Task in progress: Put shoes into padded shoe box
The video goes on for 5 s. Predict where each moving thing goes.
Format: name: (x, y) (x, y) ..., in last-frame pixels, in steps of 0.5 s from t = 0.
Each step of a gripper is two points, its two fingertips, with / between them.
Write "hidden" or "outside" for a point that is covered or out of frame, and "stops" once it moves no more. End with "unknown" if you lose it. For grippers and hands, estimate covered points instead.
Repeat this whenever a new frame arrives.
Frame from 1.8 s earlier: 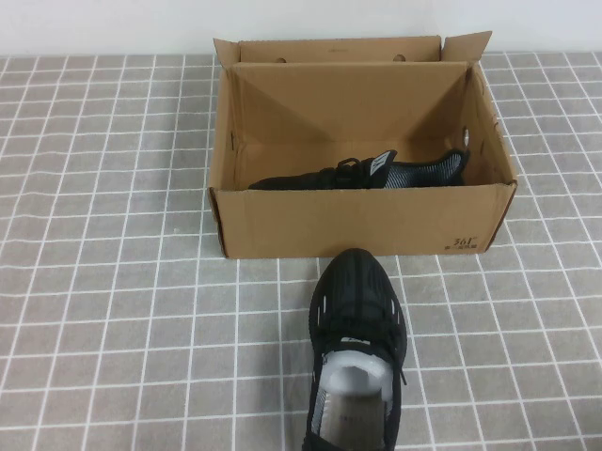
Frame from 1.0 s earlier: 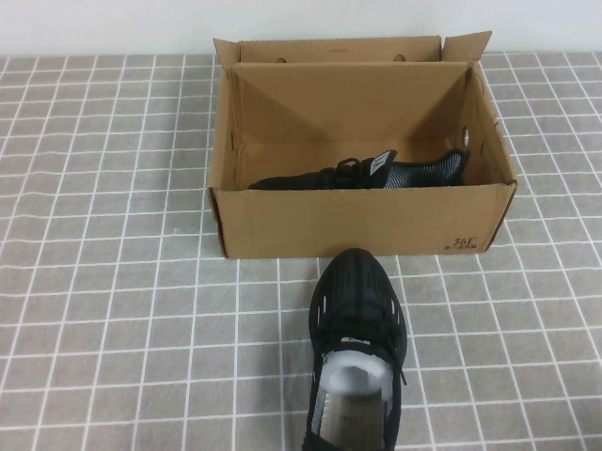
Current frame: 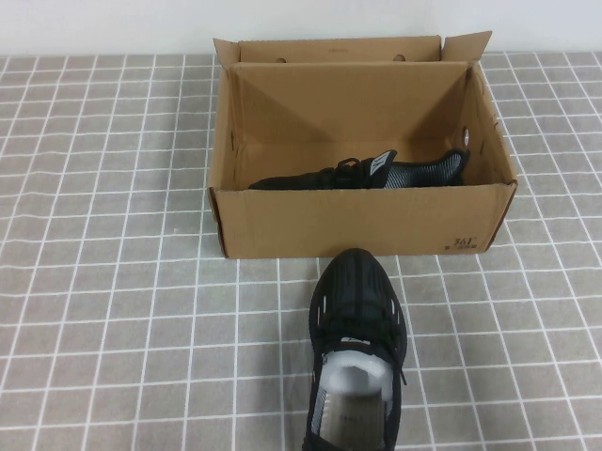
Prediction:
robot's right gripper: outside outside outside outside (524, 278)/(530, 272) (361, 327)/(376, 301) (326, 368)/(344, 329) (352, 347)/(374, 311) (351, 353)/(373, 317) (356, 368)/(376, 334) (369, 348)/(374, 339)

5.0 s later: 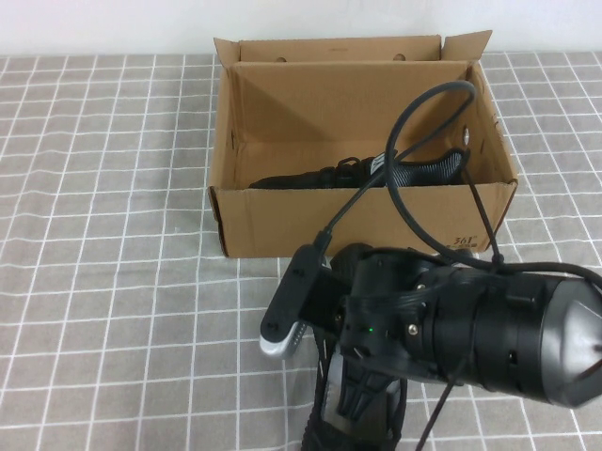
black sneaker: (357, 354) (350, 320) (342, 286) (335, 252) (388, 169) (390, 101) (363, 74) (341, 57) (343, 77) (345, 97) (345, 111)
robot's right gripper: (369, 348)/(374, 339) (389, 351)/(394, 343) (401, 330)/(406, 323) (376, 201)/(383, 194) (429, 126)/(436, 119) (434, 68)/(441, 64) (410, 65)/(418, 67) (378, 61)/(384, 64) (387, 88)/(394, 90) (385, 102)/(391, 104) (369, 127)/(375, 129)

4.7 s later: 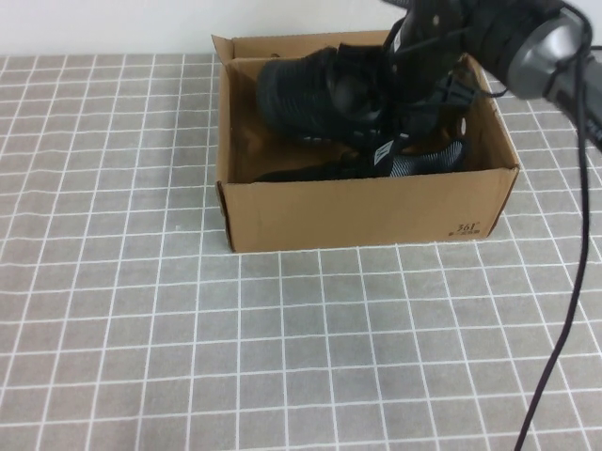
black sneaker: (346, 105) (345, 115) (344, 126) (339, 130) stops
robot's right gripper: (376, 110)/(382, 113) (368, 125)/(373, 127) (362, 122)/(373, 125) (346, 62)/(379, 68) outside outside outside outside outside outside outside

